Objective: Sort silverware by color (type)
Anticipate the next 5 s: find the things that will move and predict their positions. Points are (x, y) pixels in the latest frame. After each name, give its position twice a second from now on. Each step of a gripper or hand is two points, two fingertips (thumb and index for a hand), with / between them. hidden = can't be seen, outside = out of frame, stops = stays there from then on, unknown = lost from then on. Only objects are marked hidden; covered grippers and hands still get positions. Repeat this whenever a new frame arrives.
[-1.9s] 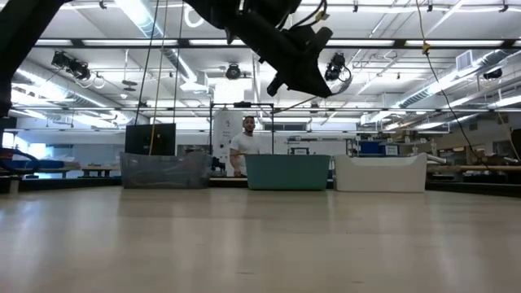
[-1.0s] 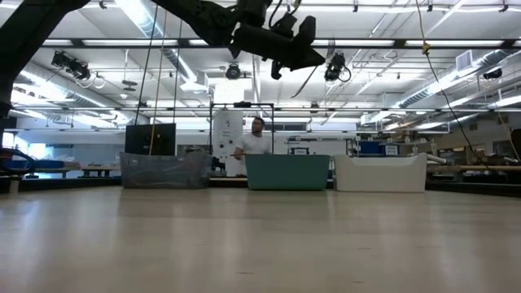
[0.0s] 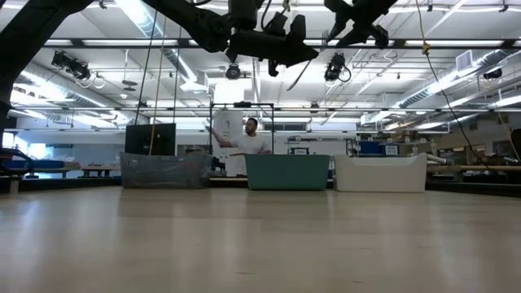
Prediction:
fork with teal handle: (310, 62) (306, 62) (305, 62) (310, 63) (341, 82) (370, 113) (378, 129) hidden hidden hidden hidden
hand on the left: (211, 129)/(207, 127) (230, 153)/(229, 156) (234, 154)/(232, 157) outside (256, 148)/(253, 150) (266, 137)/(264, 134) (268, 133)/(264, 132) (296, 140)/(294, 139) (309, 151)/(308, 152) outside outside
hand on the right: (243, 153)/(239, 155) (243, 153)/(239, 155) (243, 154)/(239, 155) (248, 152)/(244, 154) outside outside outside (340, 151)/(337, 152) (344, 150)/(342, 151) (346, 148)/(343, 149) (348, 146)/(344, 148)
robot's left gripper: (317, 54)/(317, 53) (313, 54)/(314, 53) (314, 55)/(314, 54) (312, 56)/(314, 54) (292, 70)/(295, 67) (265, 86)/(268, 83) (243, 106)/(245, 104) (233, 91)/(236, 88) (212, 57)/(216, 55) (172, 21)/(176, 20) (146, 26)/(150, 24)
robot's right gripper: (330, 43)/(337, 48) (321, 41)/(327, 48) (314, 50)/(318, 54) (317, 53)/(317, 53) (344, 58)/(344, 58) (356, 92)/(356, 92) (360, 126)/(360, 126) (362, 133)/(364, 132) (355, 92)/(358, 93) (371, 79)/(375, 81) (369, 84)/(372, 87)

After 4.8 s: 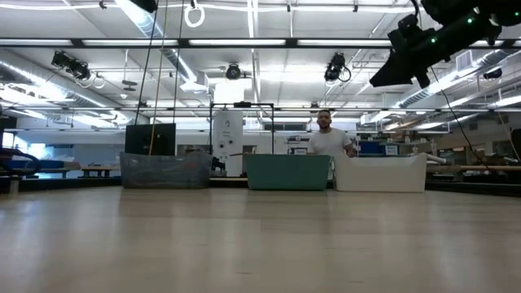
hand on the right: (348, 146)/(344, 148) outside outside outside outside outside (344, 154)/(340, 156) (340, 154)/(335, 157) (335, 155)/(331, 157) outside outside
robot's left gripper: (154, 12)/(158, 10) (137, 48)/(140, 44) (138, 83)/(141, 79) (137, 113)/(139, 110) (136, 131)/(138, 127) (136, 132)/(138, 128) (139, 126)/(142, 122) (140, 118)/(142, 114) (140, 99)/(141, 94) stops
robot's right gripper: (371, 81)/(373, 84) (367, 90)/(369, 93) (372, 122)/(374, 127) (377, 139)/(380, 143) (381, 146)/(383, 150) (388, 157)/(390, 160) (388, 157)/(390, 160) (386, 149)/(388, 152) (384, 104)/(385, 108) (390, 80)/(391, 84) (396, 65)/(396, 69)

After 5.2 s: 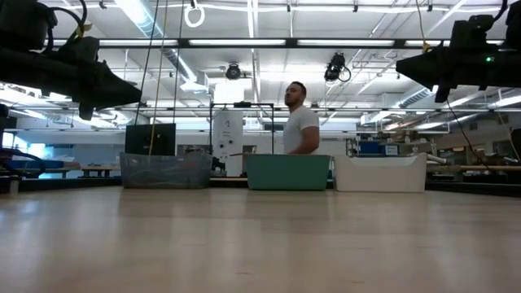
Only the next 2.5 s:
hand on the right: outside outside (235, 132)/(231, 133) (232, 153)/(228, 155) (228, 156)/(224, 159) (225, 159)/(222, 162)

